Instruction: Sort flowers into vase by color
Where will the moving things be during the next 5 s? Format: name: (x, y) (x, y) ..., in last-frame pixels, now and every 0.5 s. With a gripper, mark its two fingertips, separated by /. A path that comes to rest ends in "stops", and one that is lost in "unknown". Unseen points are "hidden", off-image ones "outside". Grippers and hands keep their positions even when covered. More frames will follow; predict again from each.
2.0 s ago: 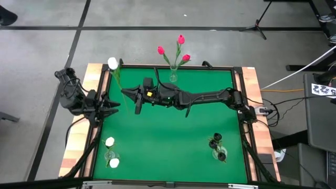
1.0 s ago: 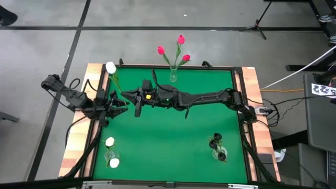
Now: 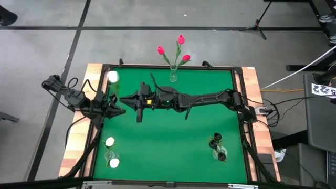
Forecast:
white tulip: (117, 91) (97, 99) (93, 111) (95, 120) (97, 129) (91, 135) (77, 135) (74, 135) (83, 136) (84, 139) (87, 137)
robot's left gripper: (126, 112)/(126, 112) (106, 121)/(106, 122) (100, 133)/(100, 133) (100, 142)/(100, 142) (103, 145)/(103, 145) (93, 155)/(93, 155) (79, 158)/(79, 158) (92, 149)/(92, 149) (102, 152)/(102, 152) (94, 151)/(94, 151) (98, 149)/(98, 149)
robot's right gripper: (120, 98)/(120, 97) (125, 106)/(122, 98) (124, 107)/(122, 100) (123, 107)/(121, 100) (123, 104)/(121, 97) (123, 105)/(121, 98) (123, 106)/(121, 98) (124, 107)/(121, 100) (125, 112)/(122, 105) stops

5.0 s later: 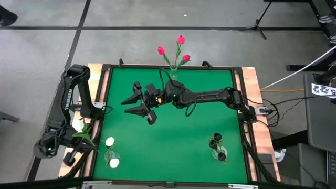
white tulip: (87, 137) (90, 134) (91, 136) (93, 136) (95, 136) (98, 136) (97, 139) (97, 141) (97, 146) (91, 150) (77, 152)
robot's left gripper: (98, 149)/(98, 149) (102, 145)/(102, 145) (103, 147)/(103, 147) (104, 147)/(104, 147) (106, 147)/(106, 147) (106, 149)/(106, 149) (107, 150)/(107, 150) (108, 150)/(107, 151) (109, 149)/(106, 154) (97, 150)/(92, 155) (72, 150)/(62, 156)
robot's right gripper: (124, 111)/(121, 104) (124, 111)/(121, 104) (124, 111)/(121, 104) (124, 111)/(121, 104) (124, 111)/(121, 104) (124, 111)/(121, 104) (124, 111)/(121, 104) (124, 111)/(121, 104) (125, 113)/(122, 106) (131, 112)/(126, 106) (176, 106)/(167, 100)

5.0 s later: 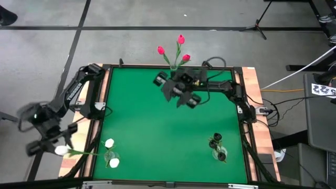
white tulip: (77, 152) (80, 152) (89, 153) (87, 157) (82, 158) (85, 158) (89, 157) stops
robot's left gripper: (72, 150)/(62, 156) (71, 149)/(59, 156) (81, 150)/(71, 156) (79, 159)/(68, 162) (73, 159)/(61, 162) (75, 156)/(64, 161) (73, 148)/(62, 154) (13, 143)/(3, 140) outside (5, 152)/outside outside
robot's right gripper: (176, 106)/(167, 100) (179, 102)/(170, 97) (179, 102)/(169, 97) (178, 103)/(169, 98) (178, 103)/(169, 98) (178, 103)/(169, 98) (178, 103)/(169, 98) (181, 87)/(173, 81) (197, 84)/(189, 79) (212, 86)/(203, 80) (216, 87)/(206, 81)

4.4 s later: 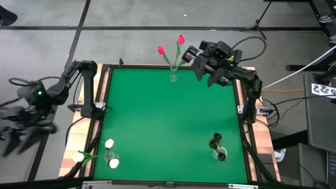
robot's left gripper: (17, 153)/(2, 156) (4, 156)/outside (35, 148)/(28, 161) (45, 111)/(37, 119) (46, 99)/(36, 104) (47, 103)/(36, 108) (58, 95)/(46, 100) (63, 104)/(52, 108) (65, 126)/(55, 128) (82, 141)/(72, 144) (92, 143)/(83, 147)
robot's right gripper: (209, 85)/(200, 80) (215, 86)/(205, 81) (216, 86)/(206, 81) (221, 91)/(211, 86) (263, 118)/(256, 113) (247, 137)/(242, 132) (259, 123)/(256, 115) (233, 119)/(231, 112) (230, 120)/(228, 114) (228, 121)/(226, 114) (226, 122)/(224, 116)

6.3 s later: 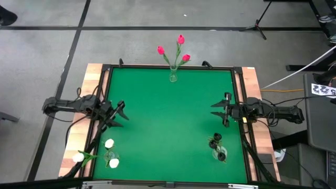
robot's left gripper: (128, 120)/(123, 127) (130, 116)/(126, 122) (130, 116)/(126, 122) (129, 117)/(124, 123) (129, 116)/(125, 122) (132, 103)/(130, 110) (133, 98)/(132, 104) stops
robot's right gripper: (211, 114)/(211, 108) (209, 115)/(209, 110) (208, 118)/(207, 112) (218, 111)/(218, 105) (214, 116)/(213, 110) stops

